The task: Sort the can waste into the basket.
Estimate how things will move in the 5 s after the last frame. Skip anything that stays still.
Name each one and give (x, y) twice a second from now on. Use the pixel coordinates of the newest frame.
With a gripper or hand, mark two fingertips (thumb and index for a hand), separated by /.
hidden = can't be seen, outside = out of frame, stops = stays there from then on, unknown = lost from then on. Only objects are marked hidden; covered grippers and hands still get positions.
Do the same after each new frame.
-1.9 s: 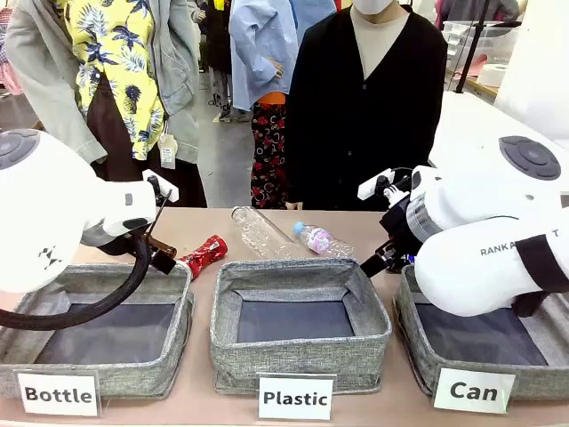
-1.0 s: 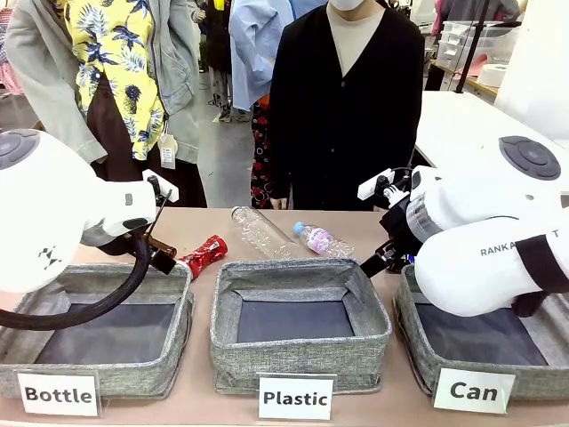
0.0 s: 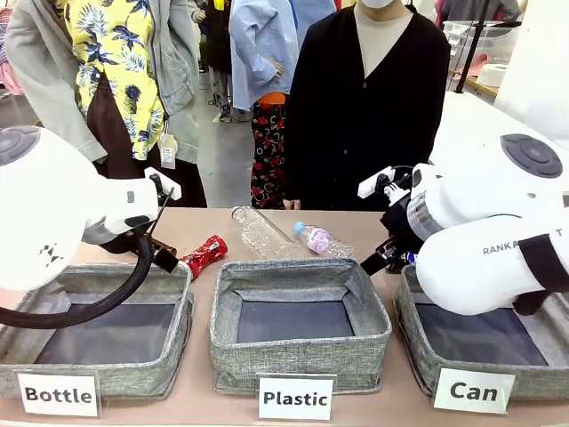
brown glass bottle: hidden (428, 229) (428, 229) (428, 229) (428, 229) (428, 229) (428, 228) (397, 190) (335, 176) (229, 221) (152, 300)
hand on the left: (298, 208)/(290, 212) (298, 208)/(290, 212) (298, 208)/(290, 212) (298, 208)/(290, 212) (298, 208)/(290, 212) (300, 208)/(292, 212) (313, 207)/(305, 211) (335, 173)/(328, 179) (311, 174)/(302, 178) (235, 201)/(217, 210) (178, 263)/(152, 274)
hand on the right: outside outside outside outside (371, 188)/(366, 196) (416, 206)/(427, 214) (429, 213)/(441, 229) (407, 181)/(406, 192) (360, 167)/(357, 171) (356, 183)/(354, 189) (350, 185)/(350, 195)
robot's left gripper: (172, 270)/(141, 249) (179, 230)/(143, 218) (53, 188)/(42, 198) outside outside outside (135, 185)/(110, 177) (172, 206)/(152, 189) (184, 210)/(167, 193) (116, 188)/(114, 178) outside
robot's right gripper: (393, 246)/(364, 268) (412, 200)/(379, 221) (475, 176)/(464, 161) (551, 187)/(565, 152) (547, 189)/(562, 154) (551, 191)/(565, 155) stops

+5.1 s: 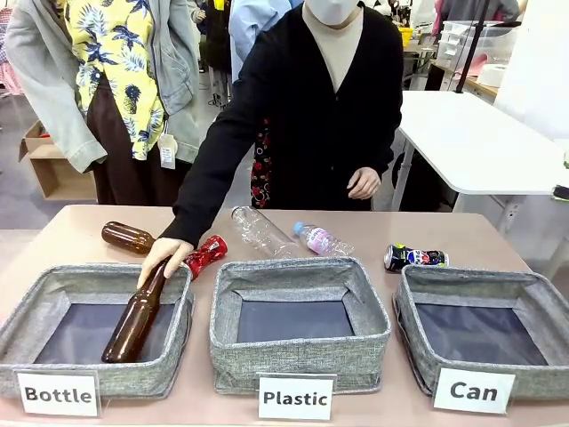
brown glass bottle: (136, 316) (147, 326) stops
crushed red can: (202, 257) (202, 257) (202, 257) (202, 257) (202, 257) (202, 257) (202, 257) (201, 257) (199, 254) (176, 213) (68, 259)
hand on the left: (166, 275)/(140, 286) (199, 189)/(188, 197) (275, 209)/(266, 213) (271, 207)/(264, 213) outside outside outside (282, 202)/(274, 206) (248, 174)/(239, 177) (192, 192)/(176, 199) (166, 244)/(154, 256)
hand on the right: (349, 186)/(349, 196) (360, 209)/(365, 213) outside outside outside outside outside outside outside outside outside
robot's left gripper: outside outside outside/(1, 214) (144, 228)/(146, 213) (202, 227)/(194, 211) (218, 245)/(204, 228) (220, 264)/(205, 246) (211, 266)/(206, 261) (208, 258)/(207, 258) (191, 221)/(189, 215) (78, 273)/(88, 263)

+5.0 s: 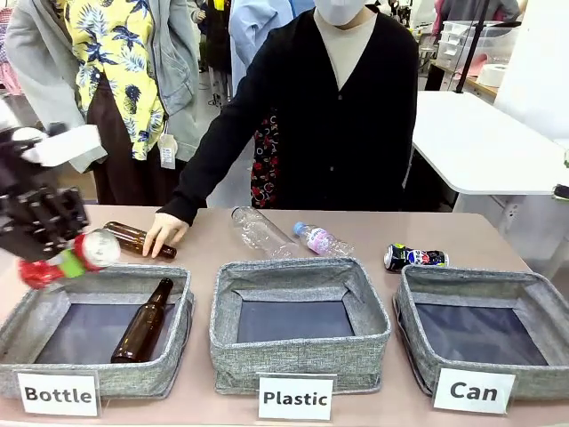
brown glass bottle: (136, 240) (117, 270) (98, 300) (89, 326) (101, 337) stops
crushed red can: (68, 259) hidden hidden hidden hidden (50, 208) (235, 226) (419, 245) (471, 263) (486, 313) (493, 332)
hand on the left: (166, 244)/(154, 256) (144, 251)/(139, 268) (122, 257)/(125, 280) (110, 262)/(115, 284) (145, 226)/(139, 235) (244, 194)/(237, 199) outside outside outside outside outside
hand on the right: outside outside outside outside outside outside outside outside outside (324, 212)/(334, 223) (320, 225)/(330, 237)
robot's left gripper: (78, 273)/(88, 263) (62, 274)/(72, 264) (46, 227)/(59, 217) outside outside (85, 219)/(100, 207) (373, 184)/(377, 174) (467, 260)/(469, 250) (482, 275)/(486, 244) (487, 273)/(493, 245) (477, 264)/(484, 228)
robot's right gripper: (552, 192)/(565, 156) (552, 191)/(565, 156) (552, 191)/(565, 156) (552, 191)/(565, 156) (552, 191)/(565, 156) outside outside outside stops

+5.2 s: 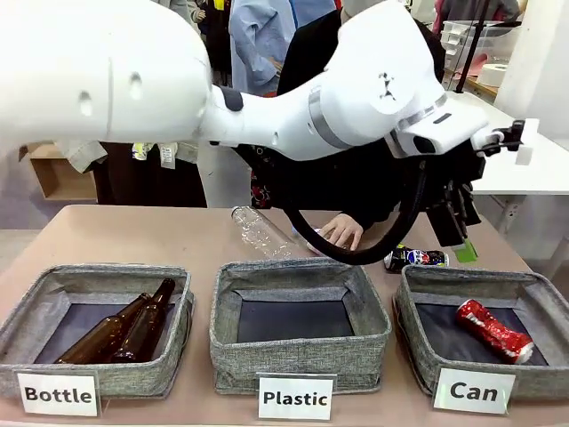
crushed red can: (494, 332) (483, 336) stops
small plastic bottle with blue cap: (324, 242) (324, 233) (315, 241) (301, 317) (333, 321) (325, 317) stops
hand on the left: outside outside outside (282, 207)/(275, 212) (282, 208)/(275, 213) outside outside outside (291, 190)/(283, 193) (275, 192)/(264, 198) (264, 211)/(248, 218)
hand on the right: (317, 234)/(327, 246) (330, 229)/(336, 240) (327, 230)/(325, 247) (309, 273)/(321, 293) (324, 210)/(331, 222) outside outside outside outside outside outside
robot's left gripper: (470, 258)/(478, 224) (428, 222)/(432, 192) (176, 164)/(198, 157) (7, 187)/(40, 195) (22, 193)/(54, 200) stops
robot's right gripper: outside outside outside outside outside outside (567, 214)/outside (530, 207)/(497, 204) (534, 205)/(497, 208) (453, 196)/(443, 217) (425, 201)/(437, 225)

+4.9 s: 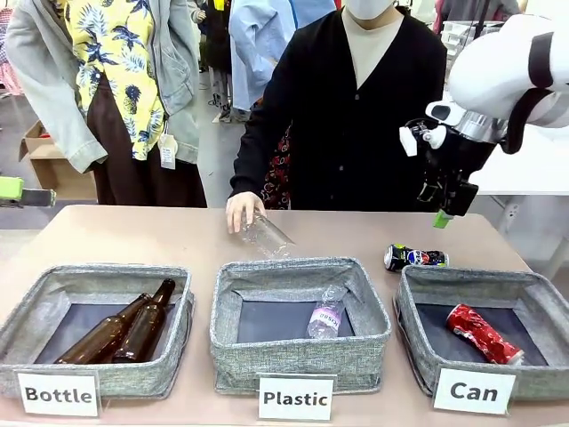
large clear plastic bottle: (264, 237) (265, 215) (286, 258) (295, 306) (283, 316) stops
black Pepsi can: (416, 259) (416, 259) (416, 259) (416, 259) (416, 259) (416, 259) (416, 259) (430, 257) (463, 251) (497, 245) (516, 246)
hand on the left: (264, 215)/(249, 223) (264, 193)/(243, 198) (279, 225)/(261, 236) (287, 255)/(279, 265) (285, 196)/(279, 205) (276, 204)/(270, 206) (272, 209)/(266, 212) (278, 209)/(271, 213) (290, 209)/(283, 213) (303, 208)/(295, 212) (308, 208)/(300, 212)
robot's right gripper: (424, 203)/(435, 227) (424, 202)/(437, 226) (416, 210)/(427, 232) (408, 232)/(418, 251) (407, 251)/(416, 268) (403, 263)/(411, 279) (405, 275)/(408, 279) (407, 274)/(408, 276) (421, 253)/(421, 253) (474, 232)/(474, 232) (504, 285)/(505, 286)

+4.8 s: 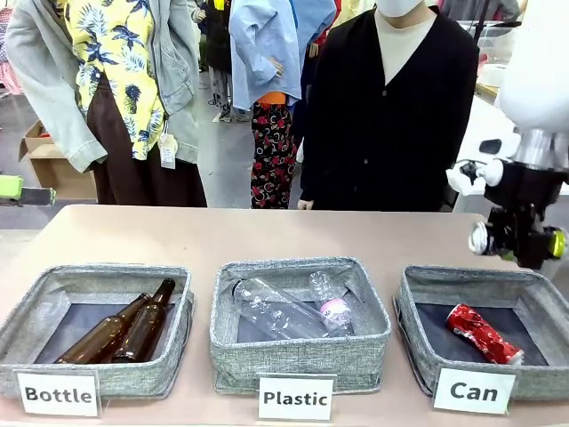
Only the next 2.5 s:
crushed red can: (485, 335) (485, 335) (476, 334) stops
black Pepsi can: (517, 241) (513, 253) (514, 301) (507, 326) stops
robot's right gripper: (503, 271)/(503, 271) (493, 269)/(513, 289) (490, 262)/(513, 285) (484, 257)/(506, 281) (430, 224)/(447, 224) (420, 200)/(438, 176)

